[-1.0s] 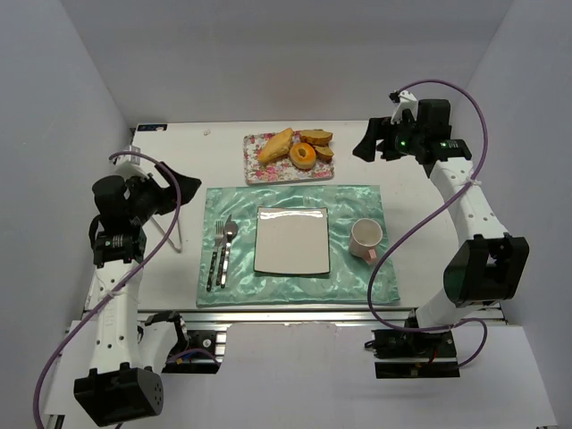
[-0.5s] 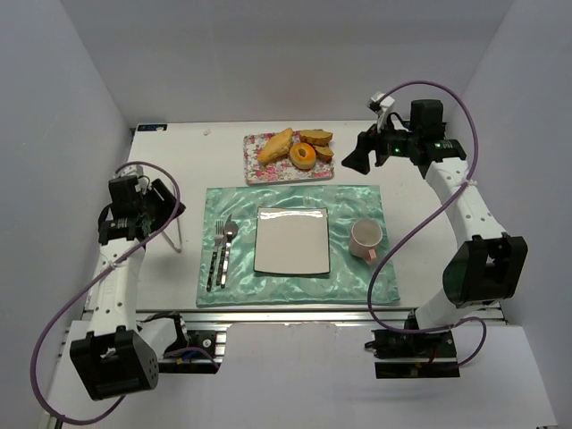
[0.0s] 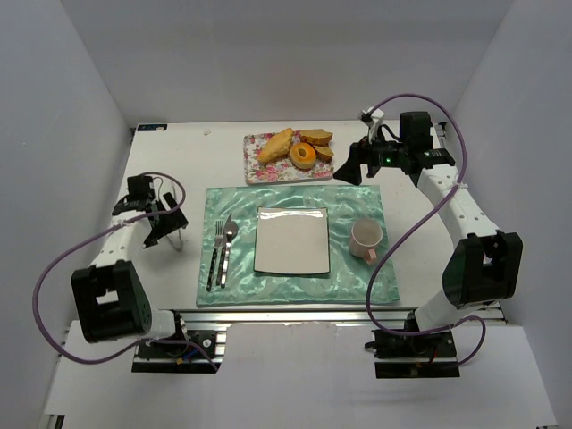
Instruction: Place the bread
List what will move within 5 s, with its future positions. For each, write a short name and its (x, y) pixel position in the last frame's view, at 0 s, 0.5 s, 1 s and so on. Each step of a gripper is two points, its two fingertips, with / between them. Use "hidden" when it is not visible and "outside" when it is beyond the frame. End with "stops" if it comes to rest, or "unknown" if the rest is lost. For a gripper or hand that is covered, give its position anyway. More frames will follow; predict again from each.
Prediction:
metal tongs: (166, 218) (167, 218) (169, 215) (176, 205) (218, 170) (245, 158) (257, 157) stops
robot's left gripper: (158, 241)/(182, 227) (158, 242)/(182, 231) (162, 228)/(175, 222) (177, 211)/(181, 208) (213, 173)/(222, 170) (235, 164)/(248, 162) (247, 166)/(261, 170) (243, 168)/(258, 175) (243, 172)/(256, 179) (246, 168)/(259, 175) (251, 173)/(258, 177)

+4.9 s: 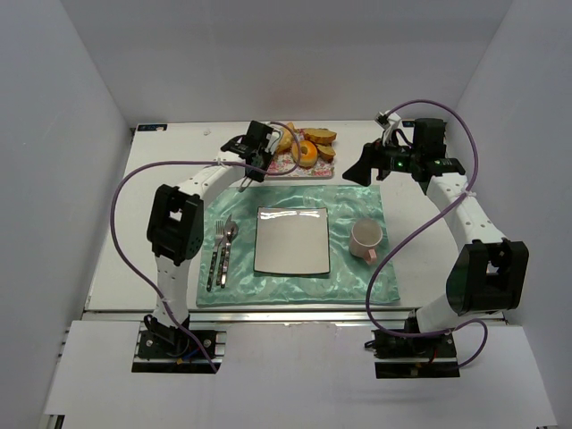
long golden bread loaf: (282, 140) (274, 119) (291, 159) (308, 220) (306, 238) (304, 246) stops
metal tongs: (261, 161) (259, 143) (265, 184) (271, 238) (265, 255) (263, 259) (255, 241) (201, 205) (191, 222) (185, 220) (181, 219)
robot's left gripper: (251, 173)/(258, 177) (247, 156)/(254, 159) (248, 185)/(255, 187) (265, 248)/(271, 252) (256, 262)/(262, 265) (250, 264)/(263, 272) (250, 248)/(256, 251) (202, 206)/(207, 205) (178, 229)/(194, 225) (165, 232)/(191, 224) (169, 196)/(196, 188)
robot's right gripper: (343, 175)/(357, 164) (343, 175)/(356, 164) (343, 175)/(356, 164) (343, 175)/(356, 165) (343, 174)/(357, 164) (343, 174)/(357, 164) (343, 174)/(357, 164) (343, 175)/(357, 164) (344, 175)/(358, 164) (345, 177)/(359, 166) (354, 175)/(372, 168)

